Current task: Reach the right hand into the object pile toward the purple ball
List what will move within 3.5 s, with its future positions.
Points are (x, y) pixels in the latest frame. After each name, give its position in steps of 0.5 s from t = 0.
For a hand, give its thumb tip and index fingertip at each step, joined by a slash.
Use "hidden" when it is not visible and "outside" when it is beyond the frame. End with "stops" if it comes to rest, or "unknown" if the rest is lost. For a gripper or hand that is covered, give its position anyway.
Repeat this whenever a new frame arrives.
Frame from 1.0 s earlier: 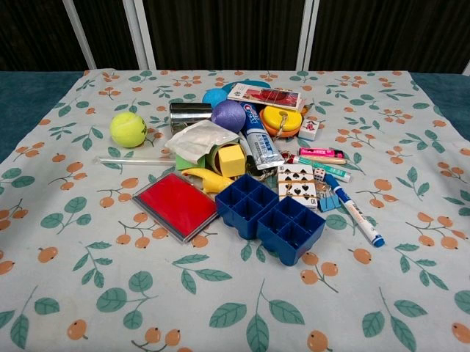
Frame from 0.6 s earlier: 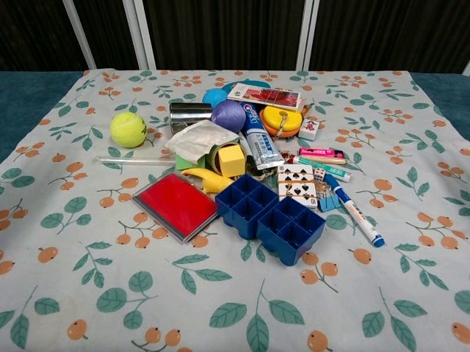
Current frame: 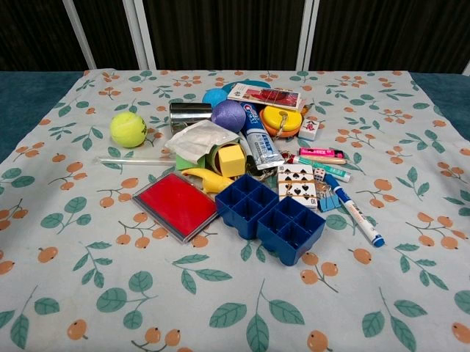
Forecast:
purple ball: (228, 117) (228, 117) (228, 117) (228, 117) (228, 117) (230, 120) (236, 121) (241, 109)
robot hand: outside (465, 164)/(430, 86) (340, 147)/(312, 80) (270, 133)/(250, 71) (248, 134)/(229, 84) (233, 139)/(216, 101) (235, 138)/(221, 109) (237, 124)/(227, 96)

